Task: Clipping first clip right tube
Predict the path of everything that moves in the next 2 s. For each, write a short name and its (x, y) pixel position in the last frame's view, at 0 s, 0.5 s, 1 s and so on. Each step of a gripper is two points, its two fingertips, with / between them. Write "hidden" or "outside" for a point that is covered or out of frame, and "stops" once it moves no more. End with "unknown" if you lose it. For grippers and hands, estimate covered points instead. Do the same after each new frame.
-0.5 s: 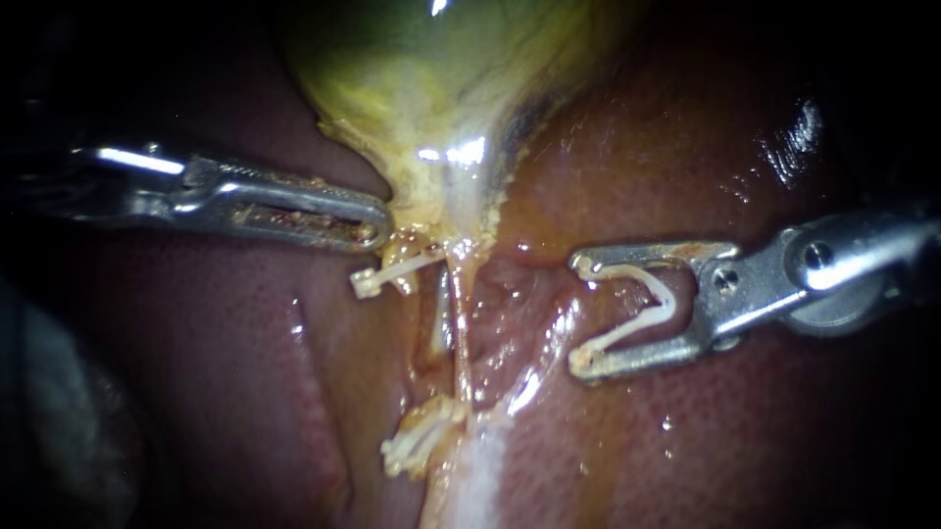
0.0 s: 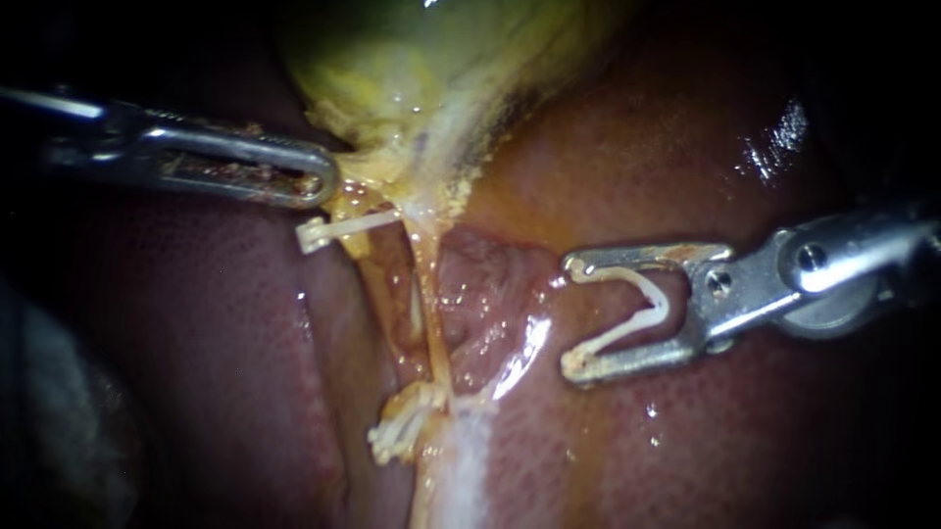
white surgical clip: (620, 313) (494, 350) (476, 373) (459, 396) (441, 419)
left gripper: (337, 170)/(331, 188) (344, 188)/(338, 204) stops
right gripper: (565, 263)/(563, 369) (450, 312)/(440, 403) (425, 347)/(418, 416) (401, 383)/(396, 430) (376, 419)/(373, 444)

